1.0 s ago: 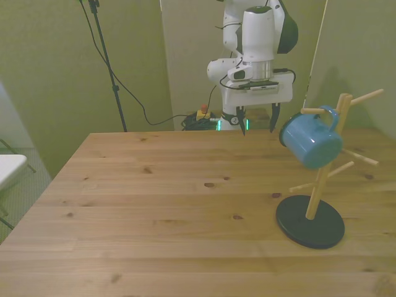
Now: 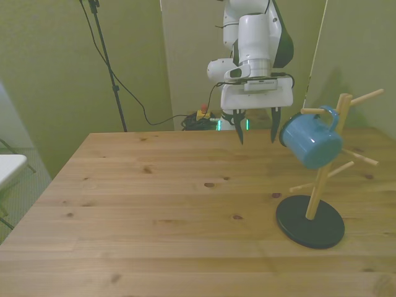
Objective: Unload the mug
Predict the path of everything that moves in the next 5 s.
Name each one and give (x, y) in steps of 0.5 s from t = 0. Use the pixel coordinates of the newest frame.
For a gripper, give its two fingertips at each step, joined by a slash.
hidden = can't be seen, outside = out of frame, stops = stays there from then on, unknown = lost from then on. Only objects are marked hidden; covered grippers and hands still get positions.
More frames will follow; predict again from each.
blue enamel mug: (311, 138) (311, 138) (311, 138) (309, 138) (308, 137) (312, 138) (316, 137) (303, 127) (290, 118) (280, 134) (270, 149)
gripper: (244, 141)/(272, 140) (233, 121)/(264, 119) (239, 124)/(275, 121) (255, 134)/(296, 133) (270, 142)/(312, 142) (278, 144)/(309, 143) (290, 144)/(300, 144) (289, 136)/(290, 136) (269, 125)/(269, 125) (258, 131)/(258, 131) (256, 154)/(256, 154)

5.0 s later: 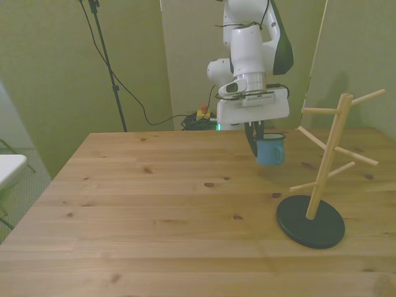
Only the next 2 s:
blue enamel mug: (270, 149) (259, 157) (256, 161) stops
gripper: (256, 154)/(256, 154) (247, 159)/(247, 159) (243, 163)/(243, 163) (239, 163)/(246, 163) (236, 151)/(257, 151)

